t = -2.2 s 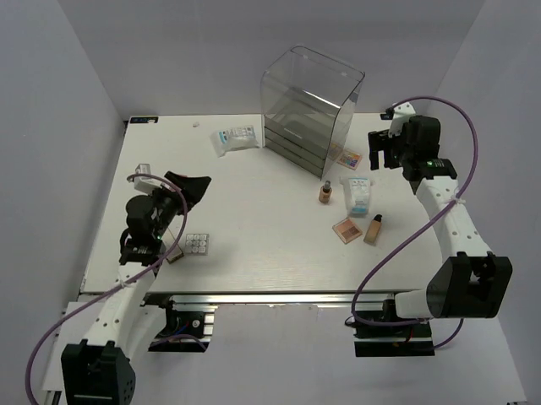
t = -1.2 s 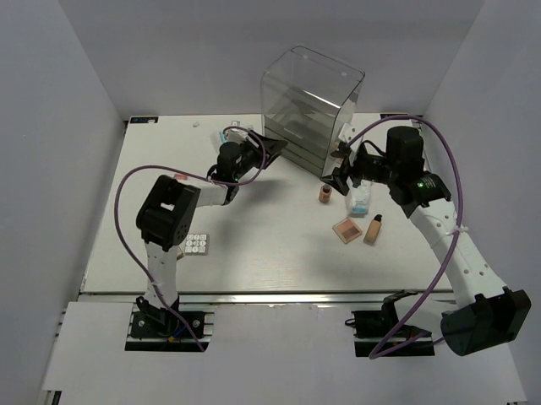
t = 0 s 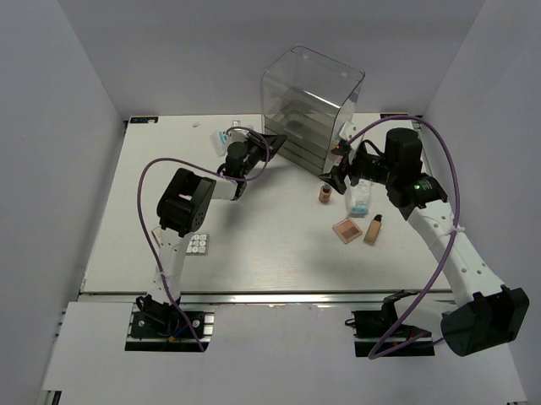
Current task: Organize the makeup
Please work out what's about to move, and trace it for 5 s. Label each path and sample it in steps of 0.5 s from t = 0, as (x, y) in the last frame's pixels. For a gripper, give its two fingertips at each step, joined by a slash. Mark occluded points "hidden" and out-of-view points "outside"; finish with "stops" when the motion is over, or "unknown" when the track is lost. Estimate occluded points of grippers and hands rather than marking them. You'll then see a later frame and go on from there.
robot's left gripper: (285, 138)/(285, 136) (284, 137)/(286, 131) (287, 128)/(288, 124) (285, 129)/(285, 129) (276, 120)/(276, 120) (273, 114)/(273, 114) (269, 100)/(269, 99) (268, 97)/(268, 97) (277, 130)/(279, 123) (286, 135)/(289, 128) (290, 131)/(291, 127)
robot's right gripper: (318, 175)/(331, 152) (318, 178)/(331, 155) (319, 179)/(331, 156) (320, 171)/(337, 148) (329, 137)/(352, 132) (324, 132)/(340, 136) (316, 129)/(328, 134) (309, 114)/(321, 119) (308, 138)/(320, 130) stops

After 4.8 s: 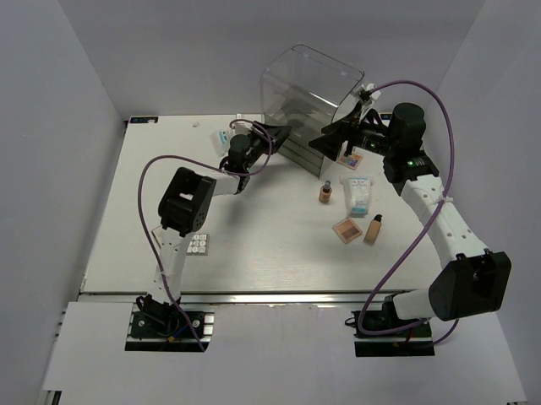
robot's left gripper: (289, 133)/(291, 127) (291, 128)/(291, 127) (287, 126)/(287, 125) (283, 118)/(283, 117) (278, 102)/(278, 101) (278, 100)/(278, 100) (278, 100)/(278, 100) (278, 101)/(277, 101) (250, 131)/(252, 119) (224, 136)/(235, 117) (232, 151)/(237, 140)
robot's right gripper: (309, 141)/(321, 129) (309, 142)/(321, 130) (312, 145)/(327, 136) (326, 135)/(345, 135) (320, 137)/(336, 140) (313, 129)/(325, 131) (310, 115)/(320, 117) (309, 111)/(312, 112) stops

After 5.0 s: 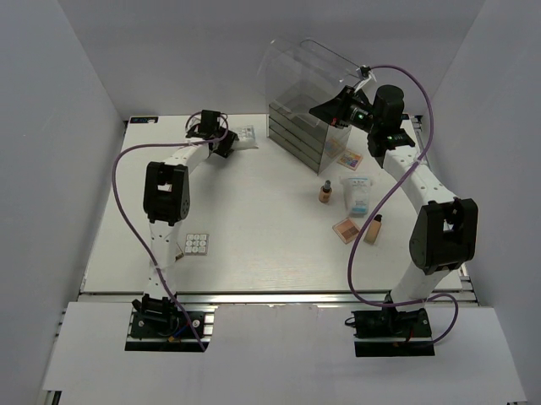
white and blue cotton pad packet: (236, 139) (236, 143) (252, 127) (288, 113) (302, 119) (305, 122) stops
robot's left gripper: (232, 150)/(237, 140) (237, 149)/(237, 149) (250, 132)/(250, 132) (284, 116)/(284, 116) (303, 113)/(304, 109) (286, 133)/(287, 130) (302, 171)/(308, 172) (334, 203)/(347, 207) (343, 210)/(361, 215) (347, 198)/(362, 202) (354, 204)/(354, 204)

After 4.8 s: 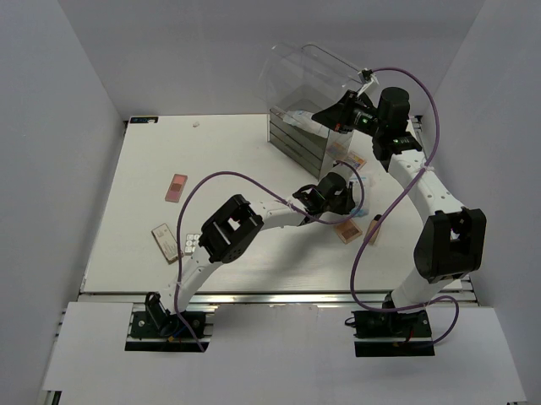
white and blue cotton pad packet: (358, 196) (358, 203) (357, 207) (348, 221) (306, 207) (293, 139) (302, 115) (308, 110) (311, 110) stops
robot's left gripper: (351, 204)/(355, 205) (351, 212)/(351, 212) (349, 213)/(349, 213) (337, 230)/(337, 230) (302, 225)/(302, 225) (290, 148)/(290, 148) (303, 123)/(303, 123) (298, 124)/(303, 115) (264, 135)/(265, 133) (252, 151)/(255, 146) (254, 151)/(261, 139)
robot's right gripper: (312, 116)/(312, 116) (312, 116)/(312, 116) (312, 115)/(312, 115) (312, 115)/(312, 115) (312, 117)/(312, 117) (312, 117)/(312, 117) (312, 119)/(312, 119) (314, 119)/(314, 119) (310, 124)/(316, 125) (310, 135)/(322, 134) (325, 167)/(339, 162)

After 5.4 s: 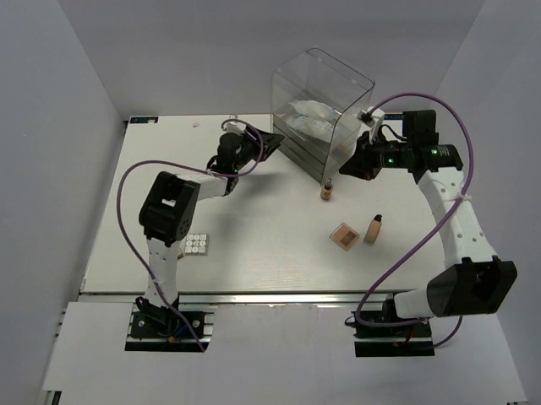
robot's left gripper: (279, 142)/(283, 136) (291, 140)/(295, 134) (293, 145)/(296, 140) (296, 141)/(296, 141) (275, 152)/(275, 152) (264, 163)/(273, 153) (219, 149)/(236, 136) (172, 181)/(190, 164) (164, 187)/(183, 169) stops
robot's right gripper: (339, 169)/(339, 169) (333, 157)/(335, 156) (333, 155)/(334, 153) (332, 154)/(333, 153) (332, 157)/(334, 155) (331, 168)/(340, 159) (339, 200)/(347, 188) (336, 238)/(348, 219) (337, 248)/(351, 230) stops

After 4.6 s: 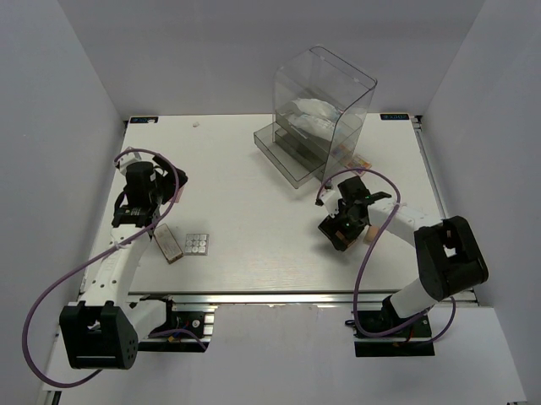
square brown eyeshadow palette: (345, 236) (344, 236) (314, 211) (296, 170) stops
pink rectangular blush palette: (176, 188) (176, 188) (176, 188) (176, 188) (176, 188) (176, 188) (176, 188) (176, 188) (177, 186) (183, 185) (227, 152)
robot's left gripper: (162, 191)/(181, 173) (162, 191)/(181, 173) (162, 191)/(182, 173) (160, 191)/(180, 173) (160, 192)/(180, 175) (162, 187)/(184, 172) (169, 183)/(191, 174) (164, 192)/(187, 192) (167, 188)/(187, 188) (171, 189)/(184, 188) (231, 152)/(241, 146)
robot's right gripper: (336, 247)/(351, 230) (336, 245)/(348, 230) (309, 216)/(317, 198) (287, 172)/(302, 157) (290, 165)/(305, 150) (289, 171)/(305, 153) (281, 183)/(289, 160) (290, 194)/(291, 185) (299, 192)/(302, 180) (300, 192)/(303, 179) (325, 156)/(325, 155)

